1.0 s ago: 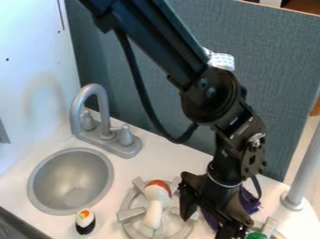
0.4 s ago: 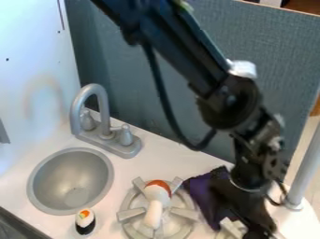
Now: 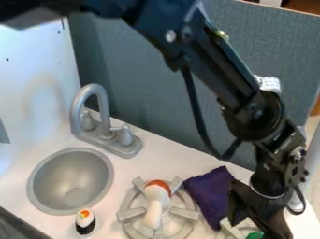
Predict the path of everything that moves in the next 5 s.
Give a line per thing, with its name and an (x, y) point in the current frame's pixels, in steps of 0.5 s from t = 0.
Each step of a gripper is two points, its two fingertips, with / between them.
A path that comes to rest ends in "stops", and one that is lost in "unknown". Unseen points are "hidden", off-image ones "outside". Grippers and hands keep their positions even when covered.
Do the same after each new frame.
black robot gripper: (233, 225)/(266, 237) (240, 231)/(272, 237) (246, 237)/(275, 237) outside outside outside outside outside outside outside (118, 229)/(159, 235)

